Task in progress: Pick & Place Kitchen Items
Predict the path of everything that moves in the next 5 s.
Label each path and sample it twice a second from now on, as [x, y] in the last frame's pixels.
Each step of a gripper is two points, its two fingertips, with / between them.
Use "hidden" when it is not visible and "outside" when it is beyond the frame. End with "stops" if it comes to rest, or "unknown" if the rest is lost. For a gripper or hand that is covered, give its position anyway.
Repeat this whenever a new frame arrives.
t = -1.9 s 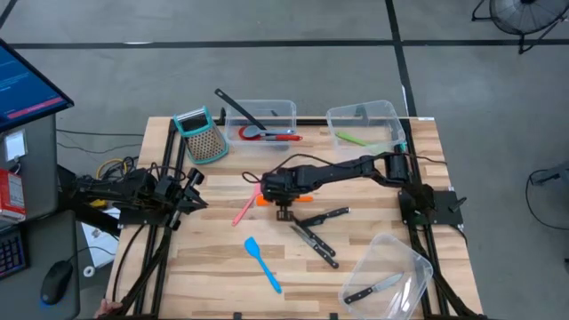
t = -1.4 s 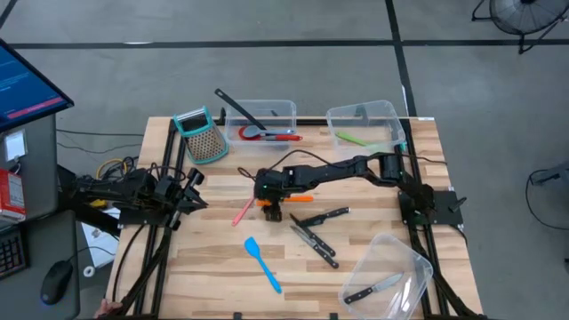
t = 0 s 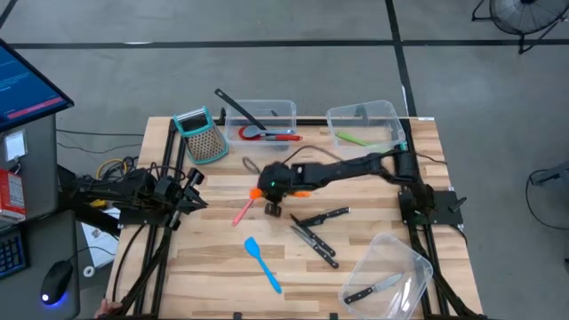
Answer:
orange spatula: [279, 193] [306, 224] [329, 235] [345, 167] [361, 117] [372, 129] [373, 130] [369, 127] [366, 124] [363, 126] [362, 132]
robot's right gripper: [263, 195]/[263, 193] [259, 198]/[257, 194] [318, 260]/[314, 256] [298, 127]/[300, 123] [347, 116]/[349, 114] [361, 124]/[363, 122] [364, 134]/[365, 132] [361, 132]/[362, 130] [358, 129]/[360, 127] [359, 130]/[361, 128] [358, 137]/[360, 135]

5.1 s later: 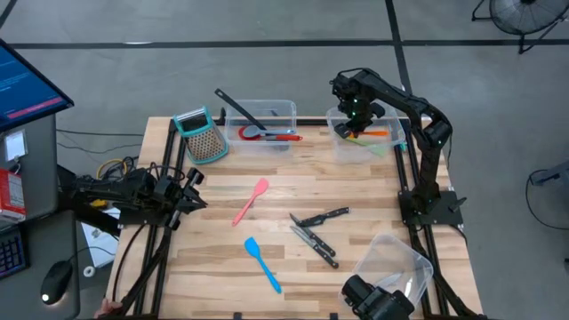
orange spatula: [362, 133] [370, 141] [376, 135] stops
robot's right gripper: [358, 137]/[360, 135] [354, 137]/[361, 132] [334, 129]/[343, 123] [286, 176]/[288, 162] [260, 189]/[257, 176] [259, 192]/[255, 180] [264, 194]/[261, 184] [267, 196]/[267, 196] [260, 201]/[260, 201] [252, 179]/[252, 179] [272, 191]/[272, 191]

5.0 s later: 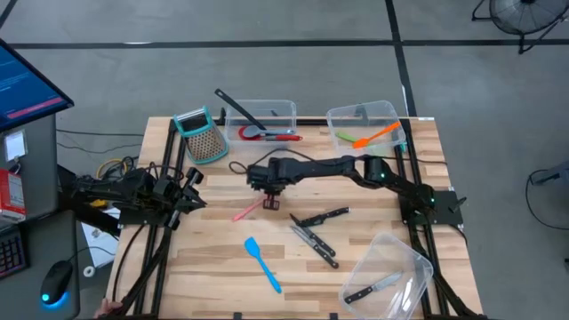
robot's right gripper: [272, 191]/[272, 191] [276, 196]/[276, 196] [278, 208]/[278, 198] [269, 216]/[269, 202] [271, 213]/[272, 202] [271, 205]/[271, 205] [269, 197]/[269, 197] [281, 204]/[281, 202] [280, 219]/[281, 201] [279, 214]/[282, 199] [282, 210]/[283, 203]

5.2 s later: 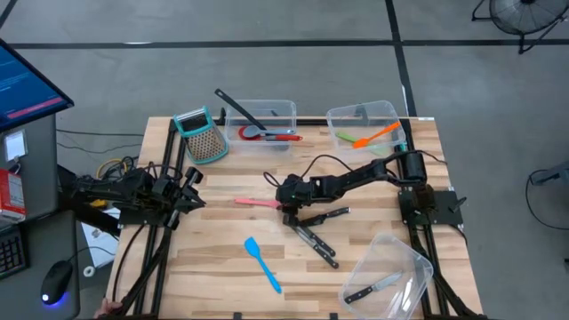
pink spatula: [262, 203] [271, 194] [309, 148] [350, 133] [369, 130] [373, 134] stops
robot's right gripper: [282, 210]/[283, 205] [281, 202]/[282, 201] [313, 149]/[314, 148] [380, 134]/[381, 133] [388, 134]/[388, 133] [390, 138]/[390, 137] [382, 132]/[385, 124] [318, 158]/[322, 145] [286, 217]/[283, 200] [292, 248]/[285, 232] [296, 258]/[290, 244]

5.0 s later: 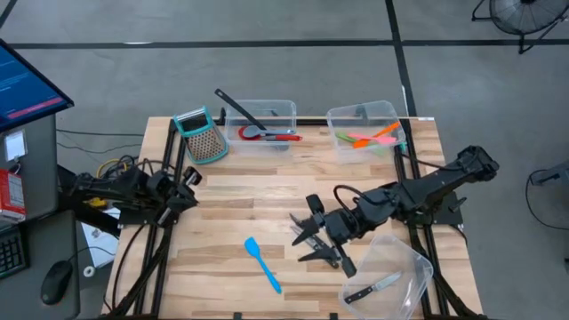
blue spatula: [262, 263] [262, 263] [262, 263] [262, 263] [262, 263] [262, 263] [265, 261] [269, 244] [272, 240] stops
robot's left gripper: [199, 202]/[198, 203] [200, 189]/[199, 190] [248, 232]/[244, 236] [253, 225]/[243, 239] [258, 242]/[247, 254] [259, 248]/[248, 259] [252, 252]/[249, 254] [256, 239]/[256, 239] [263, 204]/[263, 204] [260, 219]/[257, 224] [264, 225]/[256, 241]
robot's right gripper: [296, 258]/[290, 244] [301, 267]/[295, 254] [304, 273]/[298, 261] [307, 277]/[301, 265] [307, 276]/[301, 265] [308, 275]/[302, 264] [307, 274]/[302, 263] [306, 273]/[301, 262] [319, 235]/[316, 223] [313, 240]/[311, 229] [313, 240]/[311, 229]

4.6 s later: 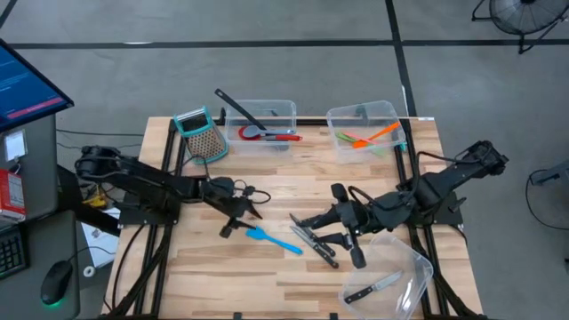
blue spatula: [273, 240] [273, 240] [273, 239] [275, 238] [274, 238] [274, 238] [274, 238] [274, 236] [275, 234] [275, 216] [274, 208]
robot's left gripper: [261, 221]/[256, 230] [263, 227]/[255, 243] [260, 233]/[258, 239] [260, 233]/[260, 233] [262, 223]/[261, 223] [262, 226]/[256, 237] [266, 231]/[260, 244] [261, 229]/[259, 233] [262, 226]/[261, 228] [262, 206]/[262, 208] [264, 199]/[264, 199]
robot's right gripper: [313, 240]/[311, 229] [313, 239]/[311, 228] [313, 239]/[311, 228] [313, 239]/[311, 228] [313, 240]/[311, 229] [313, 240]/[310, 229] [312, 239]/[310, 228] [313, 239]/[311, 228] [313, 239]/[311, 228] [314, 239]/[312, 228] [322, 217]/[324, 207]

